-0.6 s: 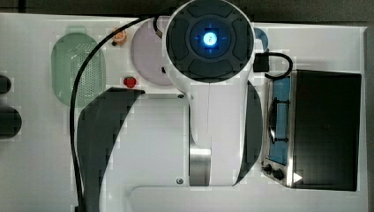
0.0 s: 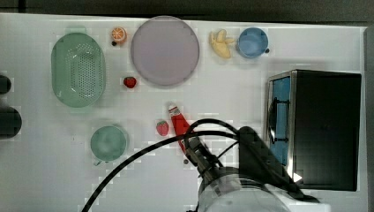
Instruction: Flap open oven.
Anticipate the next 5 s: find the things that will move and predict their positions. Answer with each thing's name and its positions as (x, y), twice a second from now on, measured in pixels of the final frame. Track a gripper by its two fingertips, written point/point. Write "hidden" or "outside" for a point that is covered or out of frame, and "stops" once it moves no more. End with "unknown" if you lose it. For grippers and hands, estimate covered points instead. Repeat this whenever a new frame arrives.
blue oven door with black handle: (279, 120) (279, 120) (279, 120) (279, 120) (279, 120) (279, 120) (279, 120) (279, 120) (273, 119) (260, 118) (250, 118)
gripper: (231, 191)/(202, 151) (220, 168)/(211, 155) (239, 169)/(229, 158) (295, 158)/(284, 152) (310, 133)/(298, 131) (301, 131)/(290, 130) (288, 127)/(279, 127) (290, 128)/(280, 127) (278, 125)/(268, 125) (254, 121)/(245, 122) (228, 126)/(220, 127)

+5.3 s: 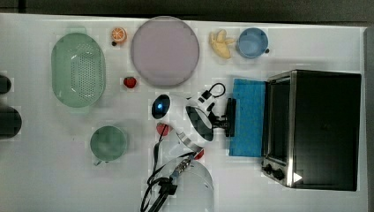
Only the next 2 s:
gripper: (226, 124)/(219, 125) (219, 116)/(212, 113) (210, 97)/(202, 90) (228, 121)/(218, 110) (226, 117)/(216, 107)

